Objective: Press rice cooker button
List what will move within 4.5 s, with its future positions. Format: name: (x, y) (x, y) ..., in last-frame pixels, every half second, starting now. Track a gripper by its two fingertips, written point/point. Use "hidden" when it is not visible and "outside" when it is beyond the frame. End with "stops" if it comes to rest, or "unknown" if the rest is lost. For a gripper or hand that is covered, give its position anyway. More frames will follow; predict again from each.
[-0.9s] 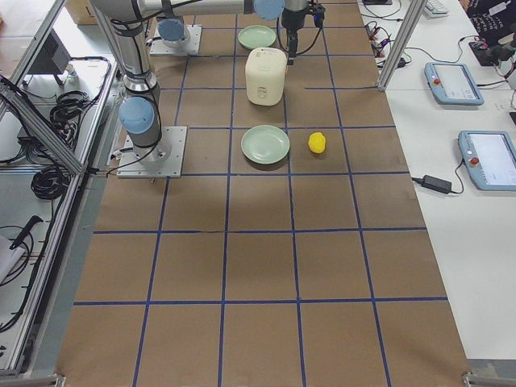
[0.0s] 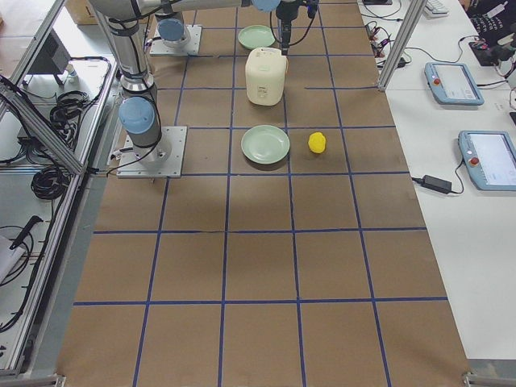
cream rice cooker: (265, 76) (265, 76) (265, 76) (265, 76) (265, 76) (265, 76) (265, 76) (265, 75) (266, 67) (267, 63)
black robot gripper: (284, 55)/(285, 53) (275, 58)/(276, 56) (267, 60)/(268, 59) (260, 63)/(261, 62) (261, 65)/(262, 65) (262, 68)/(264, 67) (264, 67)/(265, 66) (269, 59)/(270, 58) (283, 54)/(284, 53) (291, 52)/(292, 50)

